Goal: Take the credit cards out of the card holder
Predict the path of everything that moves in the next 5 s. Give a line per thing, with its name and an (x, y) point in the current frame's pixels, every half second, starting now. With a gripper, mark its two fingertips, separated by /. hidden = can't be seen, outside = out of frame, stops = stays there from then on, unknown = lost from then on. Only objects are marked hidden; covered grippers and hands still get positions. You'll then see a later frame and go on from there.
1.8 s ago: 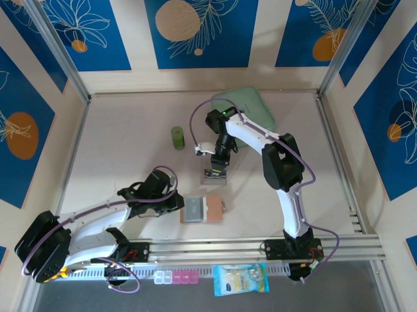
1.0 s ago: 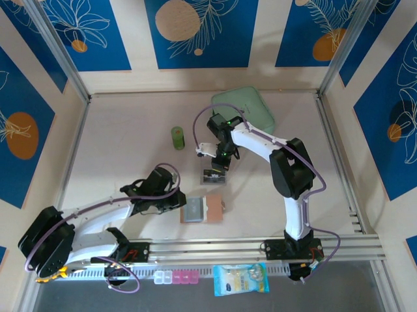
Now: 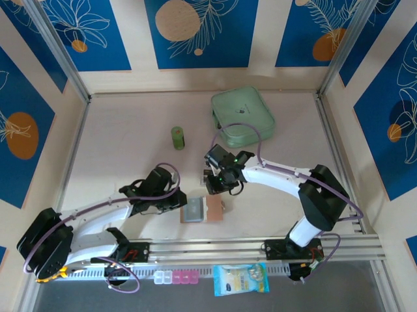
robot's left gripper: (185, 202)/(186, 201) (185, 202)/(186, 201) (184, 205)/(185, 204) (183, 209)/(183, 209) (181, 210)/(181, 210) (182, 210)/(182, 210) (182, 210)/(182, 210) (182, 210)/(182, 210) (183, 206)/(186, 205) (190, 205)/(193, 203) (194, 205)/(197, 203)
robot's right gripper: (213, 189)/(220, 187) (212, 183)/(221, 182) (209, 176)/(217, 175) (197, 186)/(203, 184) (190, 204)/(200, 203) (191, 206)/(197, 206) (195, 208)/(201, 208) (200, 208)/(206, 208) stops

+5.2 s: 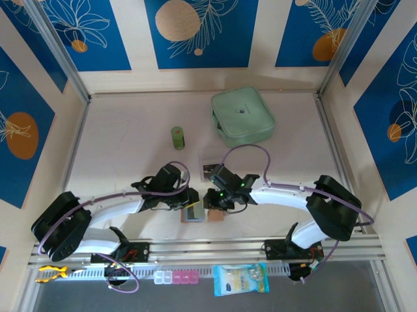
robot's left gripper: (196, 202)/(199, 200) (205, 201)/(210, 199) (212, 203)/(219, 200) (212, 202)/(220, 200) (205, 199)/(213, 196) (189, 200)/(194, 199) (186, 206)/(187, 205) stops
robot's right gripper: (206, 205)/(211, 205) (223, 204)/(228, 205) (231, 205)/(236, 206) (230, 205)/(234, 206) (230, 203)/(235, 204) (216, 199)/(221, 199) (201, 205)/(206, 205) (197, 205)/(202, 205) stops

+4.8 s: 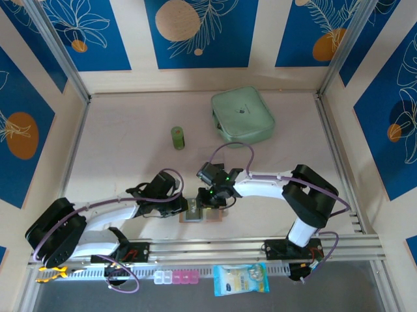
black VIP card: (193, 209) (192, 209) (192, 209) (192, 209) (193, 209) (194, 209) (194, 209) (194, 209) (195, 209) (198, 208) (212, 201)
robot's right gripper: (200, 206)/(205, 206) (197, 204)/(202, 204) (196, 206)/(201, 207) (194, 207)/(199, 208) (195, 208)/(200, 209) (197, 207)/(201, 208) (203, 206)/(207, 207) (203, 208)/(208, 209) (201, 208)/(204, 209) (203, 207)/(205, 207) (217, 201)/(218, 201)

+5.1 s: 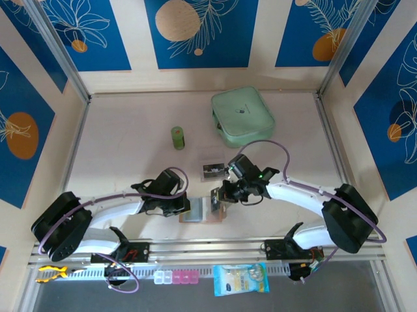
black VIP card: (215, 200) (215, 189) (215, 178) (214, 167) (214, 169) stops
robot's left gripper: (189, 209)/(189, 209) (189, 208)/(190, 208) (187, 206)/(189, 205) (185, 207)/(187, 206) (185, 208)/(186, 207) (184, 208)/(185, 207) (179, 209)/(181, 209) (180, 214)/(180, 213) stops
robot's right gripper: (220, 198)/(220, 198) (223, 176)/(224, 175) (222, 161)/(222, 161) (219, 163)/(219, 162) (219, 167)/(219, 167) (219, 166)/(220, 163) (209, 179)/(211, 176) (205, 196)/(208, 196) (197, 203)/(203, 203) (191, 208)/(198, 209) (193, 210)/(199, 210)

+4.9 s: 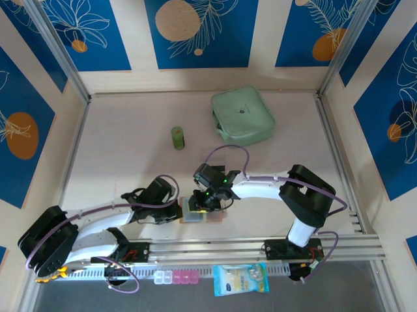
robot's left gripper: (181, 216)/(181, 215) (180, 217)/(180, 216) (179, 215)/(180, 214) (182, 209)/(186, 208) (188, 209)/(192, 207) (194, 206)/(197, 204) (203, 207)/(211, 204) (203, 206)/(214, 202) (182, 207)/(190, 205) (182, 212)/(187, 210) (183, 211)/(187, 210)
robot's right gripper: (192, 209)/(198, 210) (196, 210)/(202, 210) (198, 211)/(203, 211) (199, 211)/(204, 211) (199, 211)/(204, 211) (202, 209)/(207, 209) (215, 197)/(220, 198) (222, 197)/(227, 198) (210, 201)/(216, 202) (201, 206)/(206, 206) (199, 206)/(203, 206)

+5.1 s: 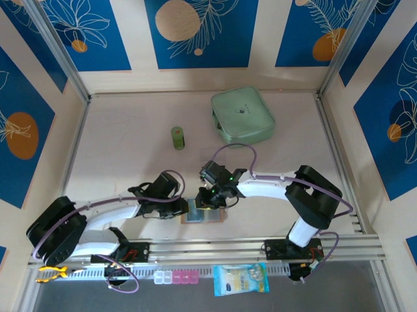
robot's right gripper: (198, 206)/(202, 207) (199, 208)/(203, 208) (198, 208)/(202, 208) (198, 209)/(202, 209) (197, 208)/(203, 209) (200, 209)/(206, 210) (203, 207)/(209, 208) (203, 208)/(207, 209) (203, 209)/(205, 209) (208, 210)/(209, 210) (210, 207)/(212, 207)

